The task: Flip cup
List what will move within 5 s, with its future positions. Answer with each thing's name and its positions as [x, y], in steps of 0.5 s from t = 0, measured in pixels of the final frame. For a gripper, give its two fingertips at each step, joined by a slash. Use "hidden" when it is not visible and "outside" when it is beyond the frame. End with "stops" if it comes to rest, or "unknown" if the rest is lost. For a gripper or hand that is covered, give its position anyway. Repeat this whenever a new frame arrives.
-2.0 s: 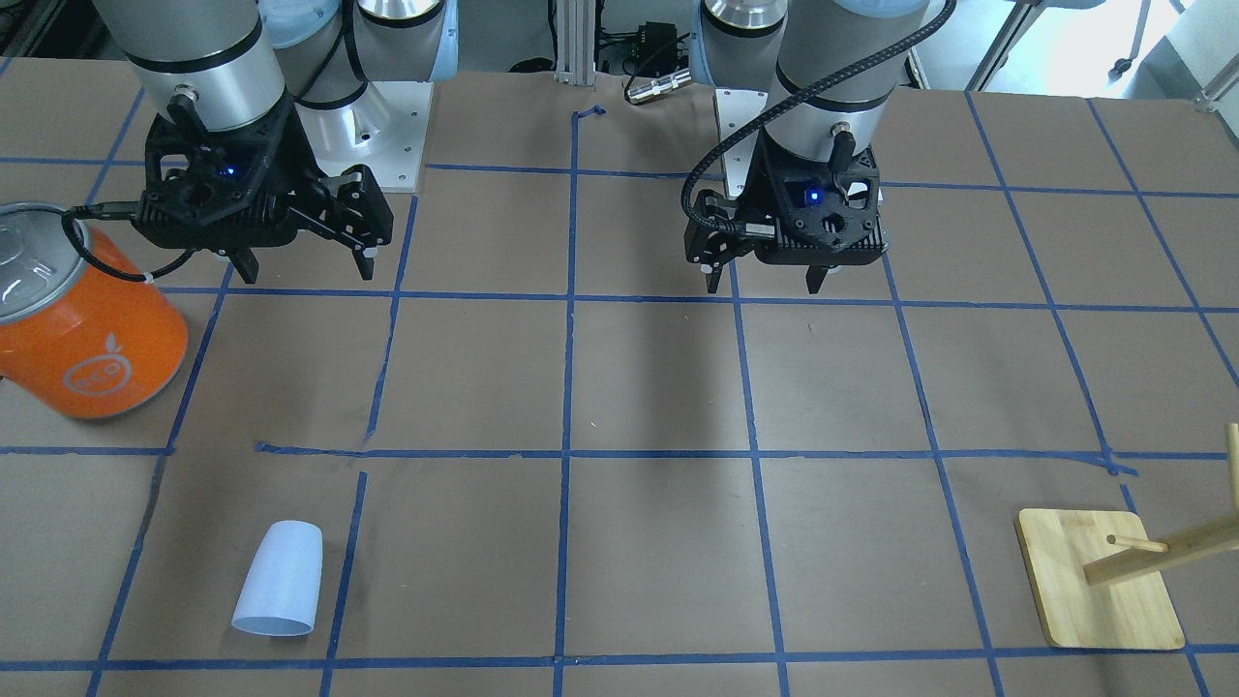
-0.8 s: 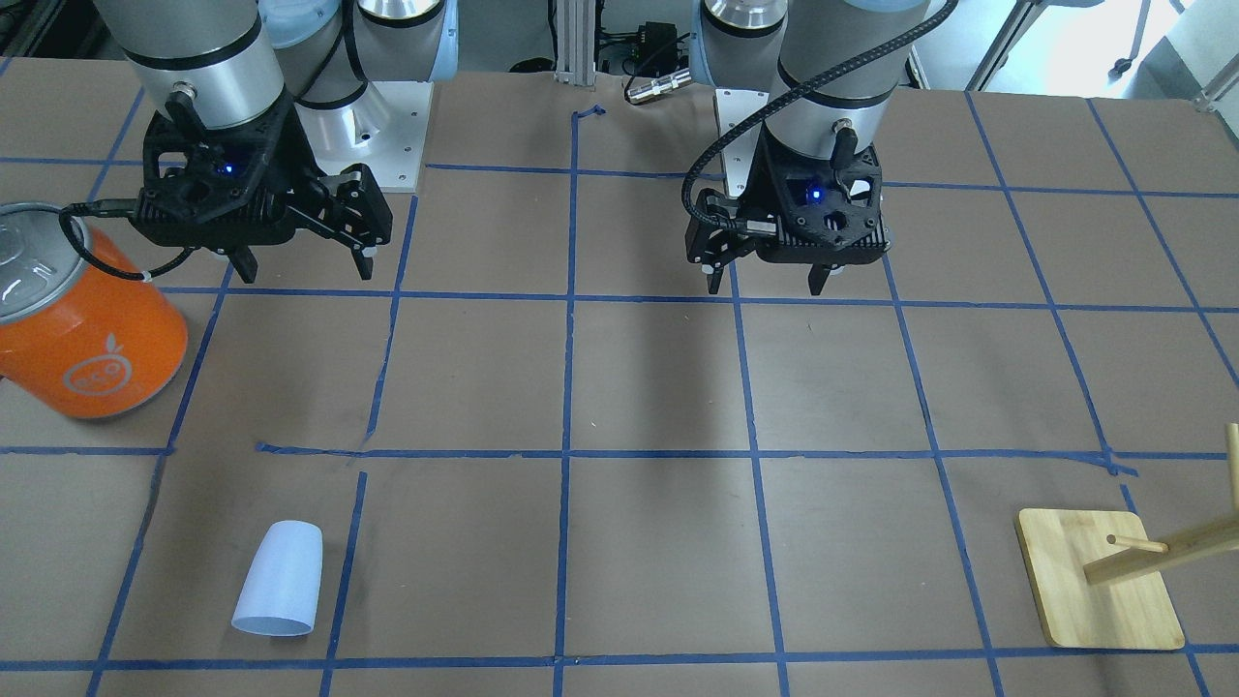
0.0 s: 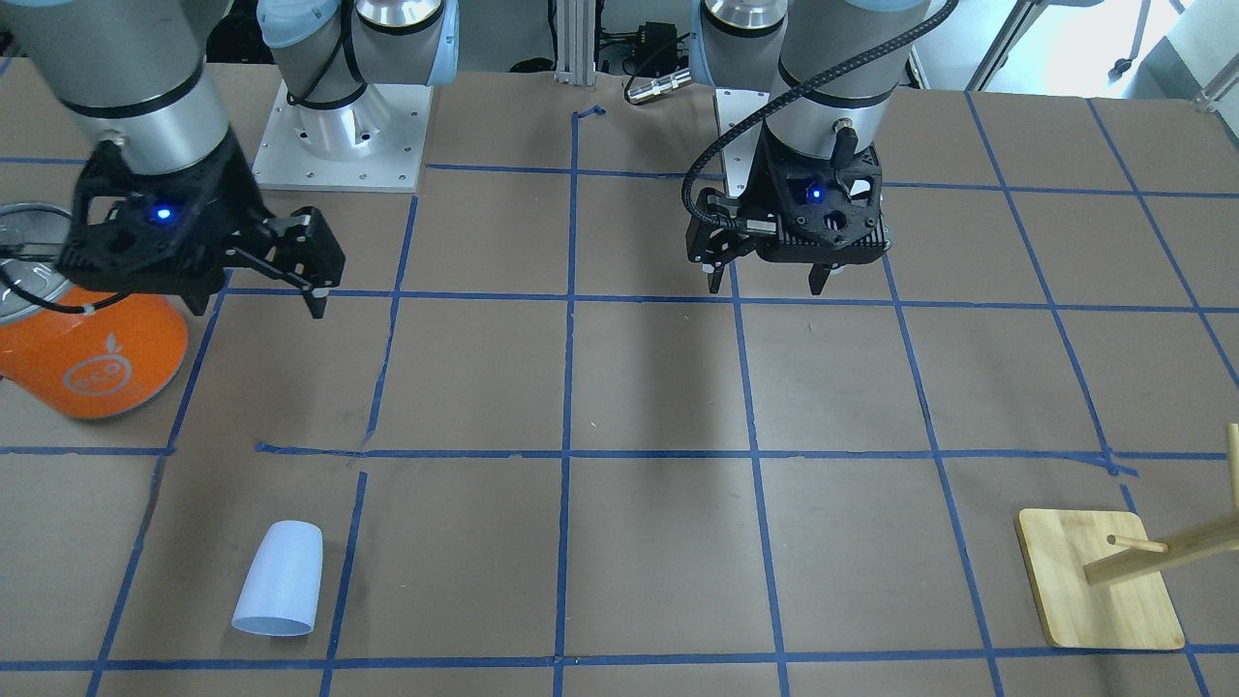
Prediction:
light blue cup: [281, 579] [281, 579] [281, 579] [281, 579] [281, 579] [281, 579] [281, 579] [280, 579] [278, 578] [275, 577] [330, 560]
robot's right gripper: [273, 352]/[164, 346] [225, 501]/[119, 493] [229, 592]/[136, 584] [266, 607]/[177, 601] [287, 606]/[201, 602] [309, 602]/[226, 600] [316, 602]/[234, 601] [320, 602]/[239, 601] [315, 602]/[255, 601] [296, 600]/[269, 600] [302, 579]/[279, 580]

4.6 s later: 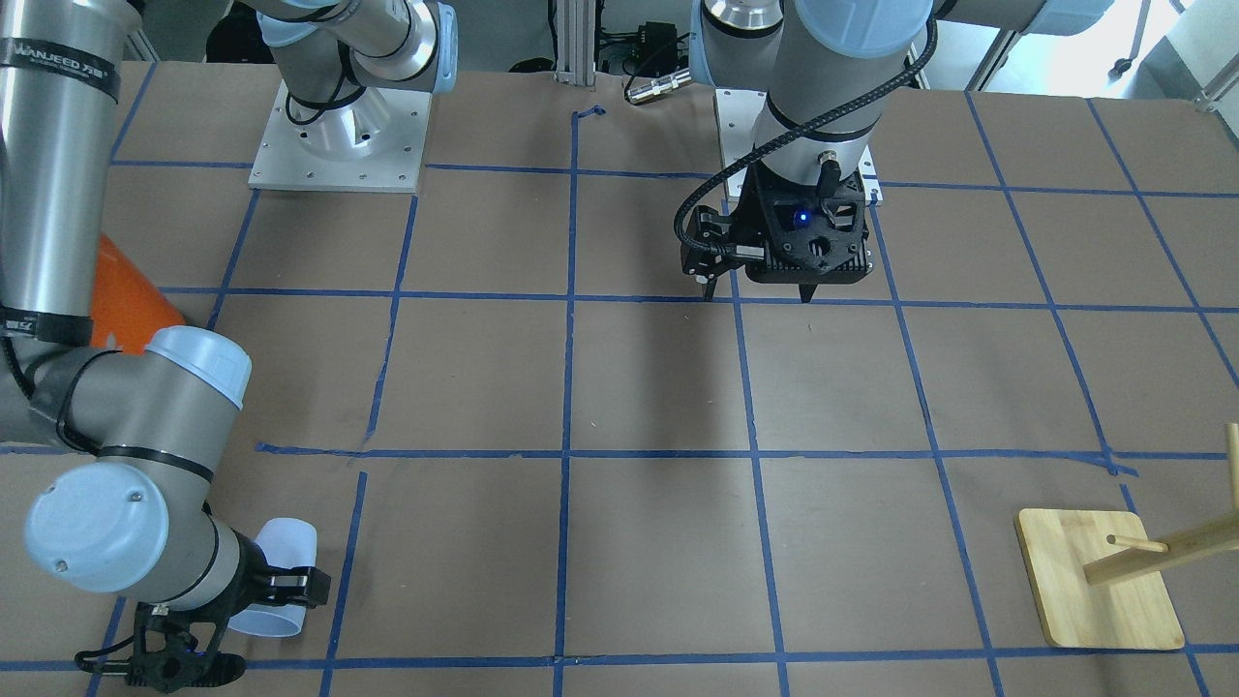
light blue cup: [275, 577] [345, 556] [414, 533] [467, 500] [505, 489] [539, 486] [563, 487] [578, 493] [589, 489] [600, 483] [609, 482]
robot's right gripper: [290, 599]/[268, 599] [322, 570]/[299, 573] [437, 533]/[416, 543] [503, 492]/[487, 508] [511, 478]/[498, 495] [552, 479]/[545, 498] [593, 491]/[590, 510] [602, 488]/[601, 506] [609, 483]/[607, 501] [621, 478]/[620, 495] [650, 453]/[650, 496]

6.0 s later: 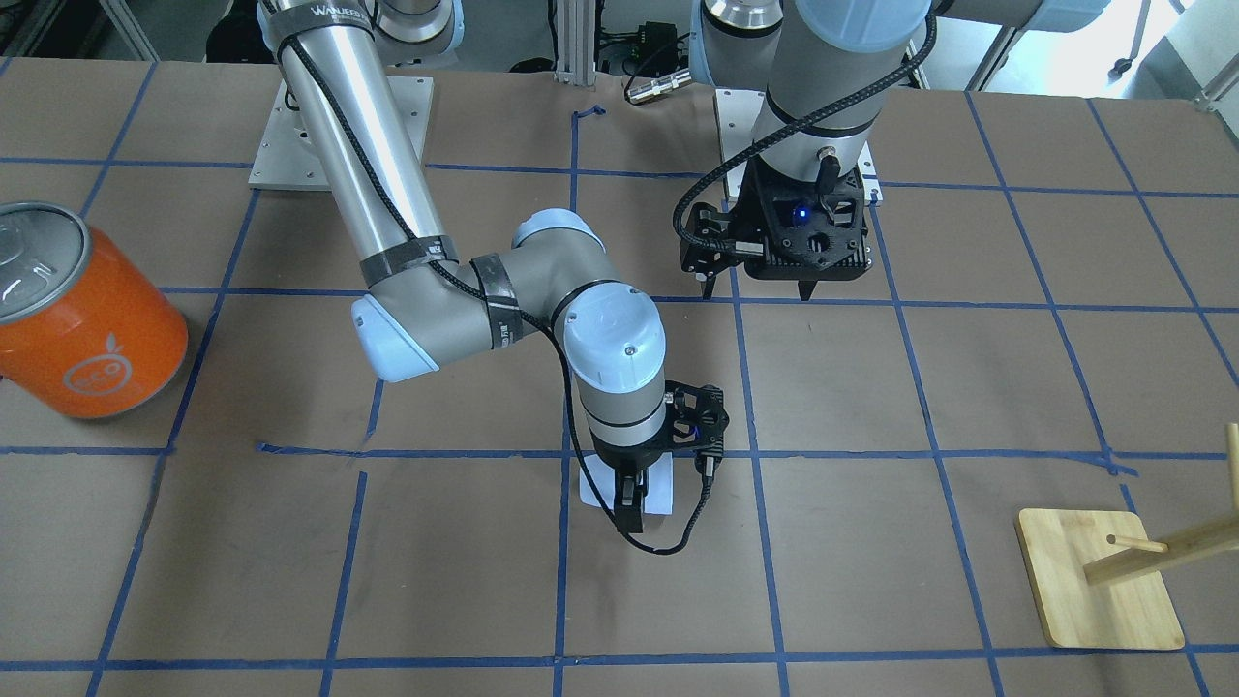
robot's left gripper: [797, 295]/[709, 294] [797, 295]/[709, 294] [798, 295]/[709, 294] [797, 296]/[709, 295] [788, 297]/[701, 296] [784, 314]/[694, 308] [767, 384]/[687, 358] [726, 456]/[664, 421] [706, 489]/[655, 454] [689, 486]/[643, 453] [675, 479]/[632, 450]
robot's right gripper: [640, 446]/[636, 515] [617, 424]/[605, 496] [538, 418]/[494, 493] [452, 394]/[362, 449] [368, 368]/[264, 399] [376, 363]/[267, 387] [375, 357]/[264, 375] stops

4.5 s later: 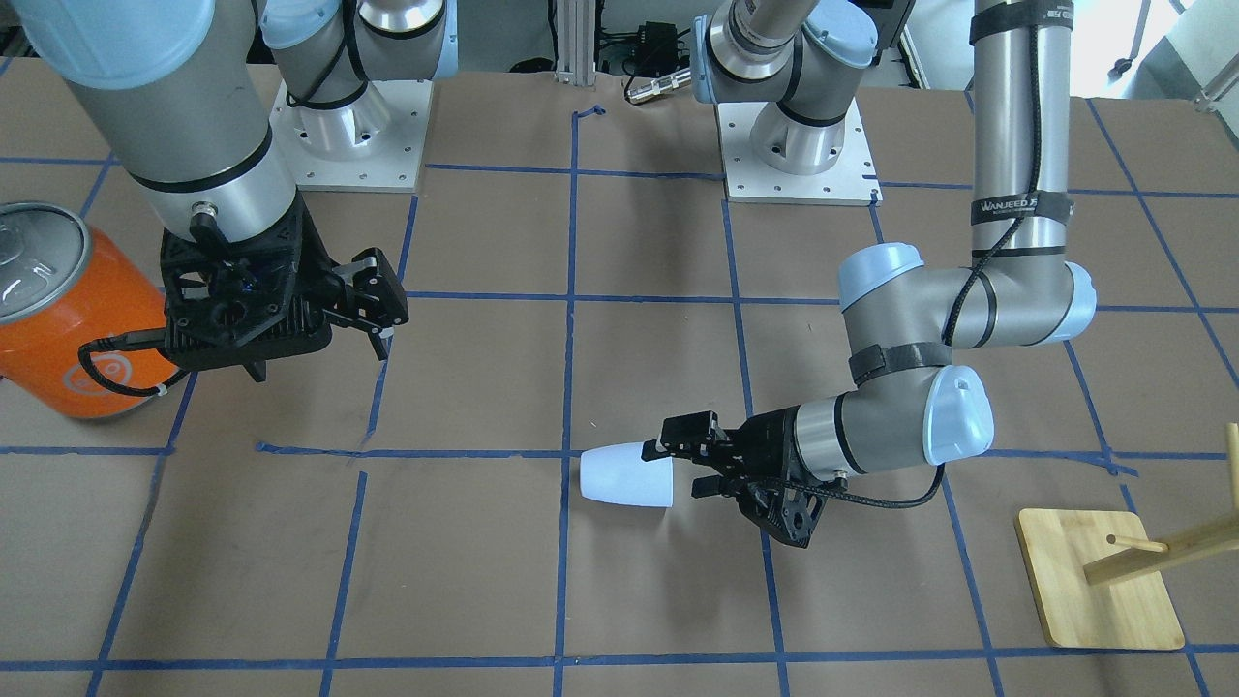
light blue cup: [627, 474] [627, 474] [627, 474] [624, 474] [626, 471] [631, 467] [710, 486] [803, 509] [861, 525] [870, 531] [878, 536]
robot's left gripper: [689, 487]/[643, 453] [676, 479]/[633, 450] [660, 470]/[623, 447] [648, 462]/[622, 447] [634, 455]/[628, 451] [627, 448]/[624, 447] [668, 456]/[664, 454] [784, 479]/[779, 478] [841, 502]/[836, 501] [873, 519]/[869, 519] [862, 527]/[858, 526]

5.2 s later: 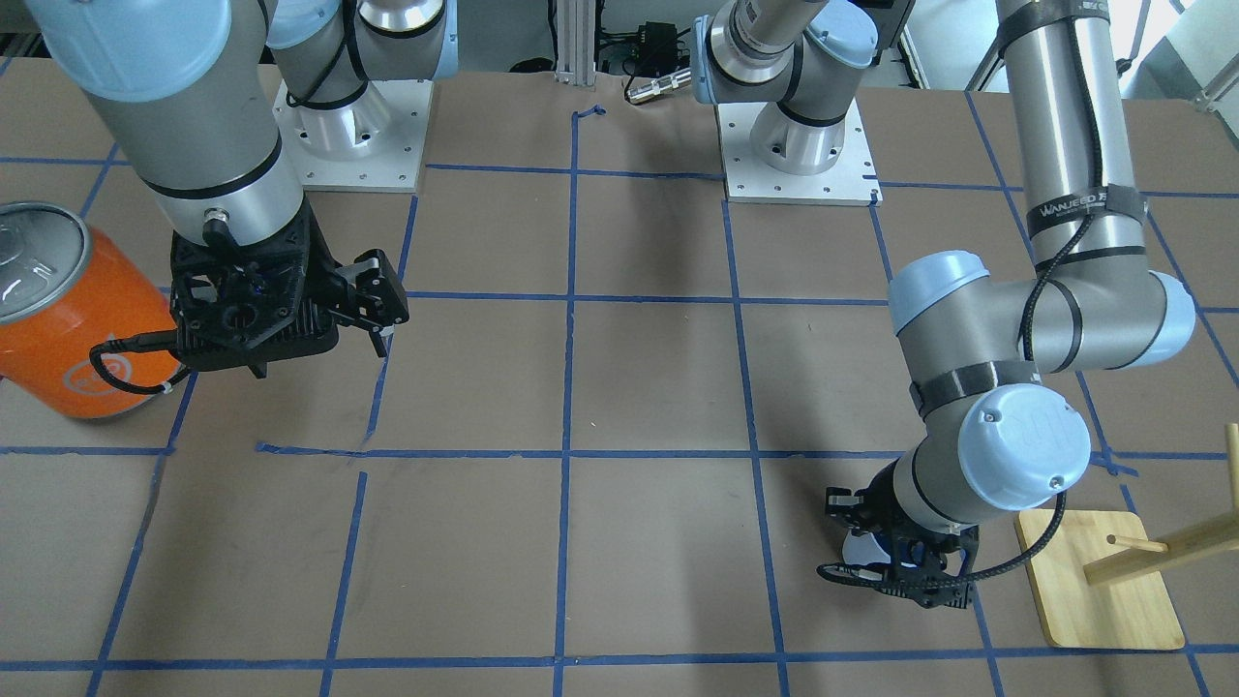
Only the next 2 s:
robot's left gripper: [860, 528]/[856, 527] [867, 531]/[844, 527] [906, 525]/[842, 514] [907, 440]/[818, 431] [878, 295]/[781, 295]

